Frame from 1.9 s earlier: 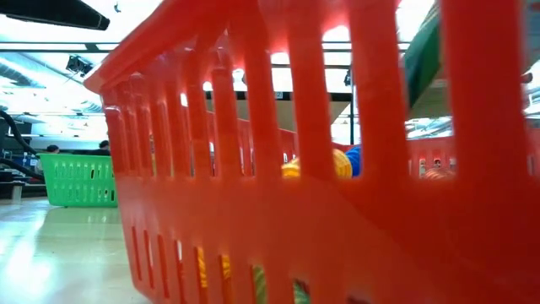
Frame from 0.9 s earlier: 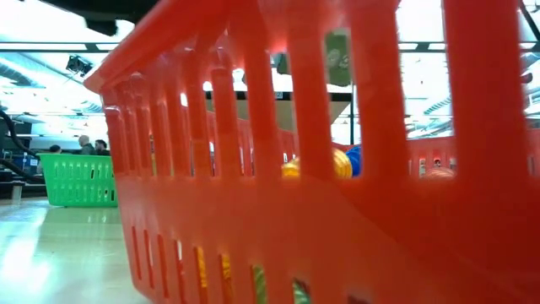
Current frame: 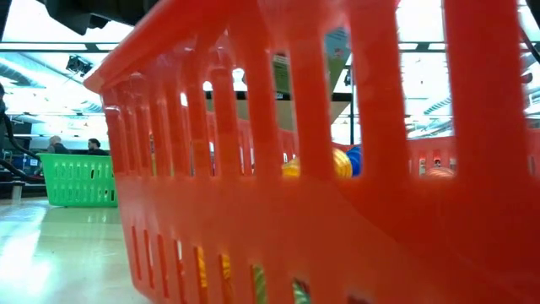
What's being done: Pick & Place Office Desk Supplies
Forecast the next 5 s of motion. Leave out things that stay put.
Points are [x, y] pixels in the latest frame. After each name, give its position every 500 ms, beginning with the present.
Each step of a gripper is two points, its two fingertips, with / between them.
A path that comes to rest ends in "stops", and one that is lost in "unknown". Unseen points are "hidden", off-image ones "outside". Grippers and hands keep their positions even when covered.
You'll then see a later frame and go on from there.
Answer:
Crayola chalk box: [308, 46] [301, 44] [295, 42] [283, 39] [240, 33] [182, 43] [155, 59] [149, 83] [146, 104] [145, 112] [145, 114]
robot's left gripper: [310, 52]/[313, 42] [300, 53]/[302, 54] [298, 52]/[300, 54] [291, 45]/[293, 45] [235, 21]/[234, 17] [150, 44]/[150, 41] [146, 77]/[148, 75] [153, 100]/[154, 99] [155, 129]/[156, 128] [156, 134]/[156, 132] [153, 139]/[153, 137]

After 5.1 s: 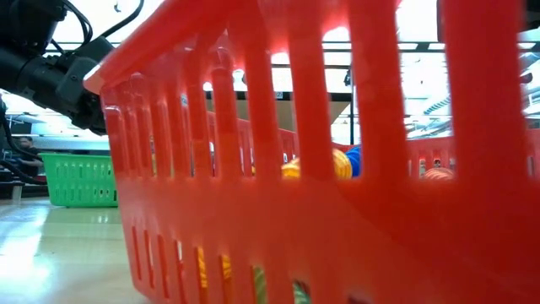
Crayola chalk box: [145, 114] [145, 116] [127, 160] stops
robot's left gripper: [153, 140]/[153, 138] [151, 142]/[151, 139] [150, 146]/[150, 142] [157, 132]/[156, 130] [167, 108]/[166, 104] [167, 49]/[157, 42] [30, 72]/outside outside outside outside [47, 155]/[47, 155]
robot's right gripper: outside outside outside outside outside outside [449, 23]/[425, 33] [442, 28]/[419, 37] [433, 35]/[414, 41] [434, 36]/[414, 42] [434, 40]/[415, 45]

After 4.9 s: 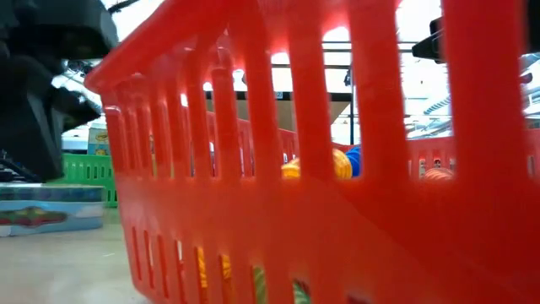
Crayola chalk box: [40, 209] [43, 209] [46, 209] [51, 200] [56, 186] [72, 165] [132, 106] [192, 25] hidden [194, 2] [179, 2]
robot's left gripper: [42, 178]/[41, 178] [5, 107]/outside [37, 175]/outside [39, 211]/outside [42, 206]/[39, 208] [76, 138]/[75, 138] [135, 77]/[135, 77] outside outside outside outside
robot's right gripper: [434, 39]/[415, 45] [435, 43]/[416, 48] [436, 45]/[416, 50] [427, 49]/[410, 52] [427, 48]/[410, 52] [425, 41]/[409, 46] [450, 27]/[424, 37] [449, 6]/[405, 25] outside outside outside

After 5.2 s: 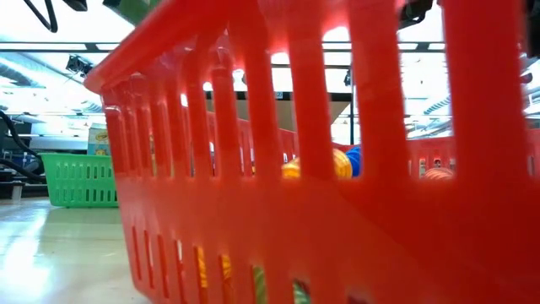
Crayola chalk box: [169, 2] hidden hidden hidden hidden hidden [179, 156] [163, 171] [159, 171] stops
robot's left gripper: outside outside outside outside outside outside outside outside [149, 80]/[104, 59] [133, 113]/[90, 118] [121, 108]/[78, 114]
robot's right gripper: outside outside outside outside outside outside outside outside/[264, 9] [280, 5]/[251, 38] [205, 66]/[201, 93] [186, 100]/[191, 126]

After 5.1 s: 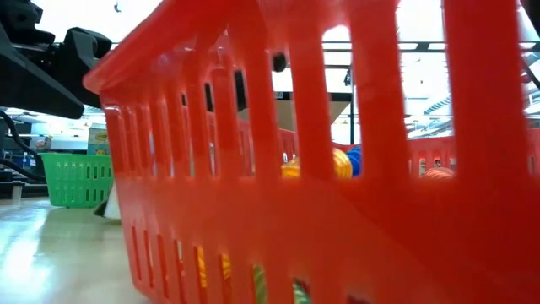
Crayola chalk box: [155, 169] [150, 171] [148, 171] [128, 171] [98, 169] [62, 101] hidden hidden hidden hidden hidden
robot's left gripper: [121, 108]/[79, 114] [122, 108]/[81, 113] [122, 106]/[81, 112] [126, 103]/[87, 107] [129, 92]/[92, 94] outside outside outside outside outside outside
robot's right gripper: [186, 108]/[192, 130] [182, 89]/[190, 112] [187, 123]/[194, 142] [160, 129]/[169, 142] [149, 140]/[153, 146] [75, 74]/[86, 83] outside outside outside outside outside

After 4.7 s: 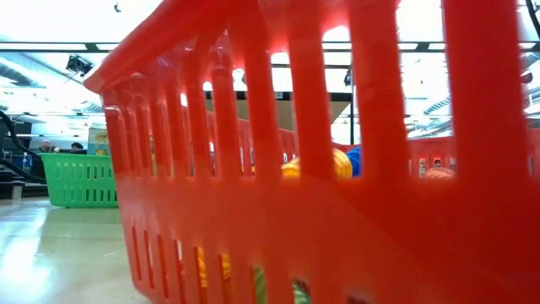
Crayola chalk box: hidden hidden hidden hidden hidden hidden hidden [132, 7] [109, 42] [99, 66] [102, 78]
robot's left gripper: outside outside outside outside outside outside outside outside [106, 35]/[102, 25] [99, 65]/[97, 57] [104, 72]/[104, 65]
robot's right gripper: outside outside outside outside outside outside outside [458, 3]/[428, 27] [458, 8]/[428, 30] stops

